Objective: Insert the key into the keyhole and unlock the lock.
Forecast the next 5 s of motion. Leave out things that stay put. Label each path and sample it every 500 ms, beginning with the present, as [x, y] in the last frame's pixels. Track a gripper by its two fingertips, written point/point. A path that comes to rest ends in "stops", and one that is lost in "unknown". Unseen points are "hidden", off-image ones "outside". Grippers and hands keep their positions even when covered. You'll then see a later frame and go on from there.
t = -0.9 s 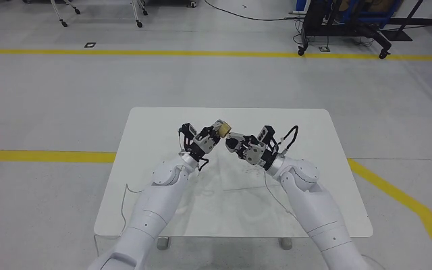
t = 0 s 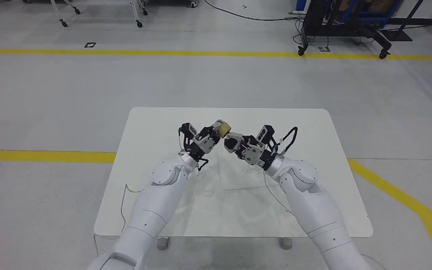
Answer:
brass padlock: [222, 128] [223, 128] [224, 129] [225, 129] [226, 129] [223, 129] [224, 133] [232, 148] [243, 166] stops
small silver key: [227, 135] [228, 136] [229, 137] [232, 136] [234, 136] [230, 137] [228, 142] [231, 157] [248, 173] stops
robot's left gripper: [224, 121]/[224, 121] [224, 122]/[224, 121] [225, 123]/[225, 122] [226, 123]/[226, 123] [226, 122]/[226, 122] [225, 121]/[225, 121] [223, 120]/[223, 120] [238, 139]/[238, 139] [241, 160]/[241, 160] [232, 164]/[248, 161] [220, 134]/[240, 141]
robot's right gripper: [229, 131]/[225, 139] [231, 130]/[226, 145] [229, 134]/[228, 139] [230, 135]/[230, 135] [235, 132]/[235, 132] [236, 131]/[236, 131] [256, 116]/[238, 143] [272, 116]/[263, 141] stops

